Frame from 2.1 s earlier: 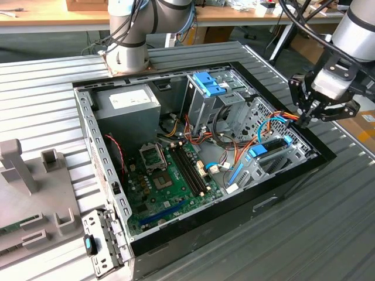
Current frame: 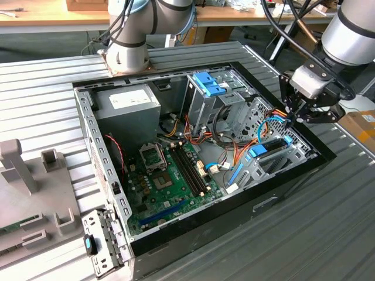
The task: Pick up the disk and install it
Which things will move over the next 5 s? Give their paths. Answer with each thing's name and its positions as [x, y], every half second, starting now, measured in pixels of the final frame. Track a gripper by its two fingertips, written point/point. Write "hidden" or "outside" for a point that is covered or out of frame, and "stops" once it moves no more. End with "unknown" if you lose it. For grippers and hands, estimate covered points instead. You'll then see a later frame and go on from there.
black SATA power connector: [287, 122] [284, 125] [281, 128] [278, 131] [275, 133] [273, 134] stops
gripper: [288, 119]/[291, 121] [286, 119]/[288, 122] [284, 121]/[286, 123] [280, 126]/[282, 128] [278, 131]/[280, 133] [278, 131]/[280, 134] [277, 133]/[279, 135] [277, 135]/[279, 137] stops

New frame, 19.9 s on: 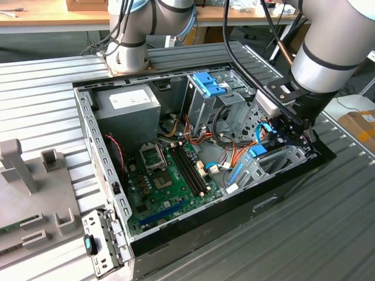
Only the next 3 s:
gripper: [273, 139]/[275, 142] [273, 139]/[274, 142] [271, 138]/[276, 144] [270, 135]/[278, 146] [277, 124]/[286, 135] [284, 114]/[294, 125] [287, 110]/[297, 121]

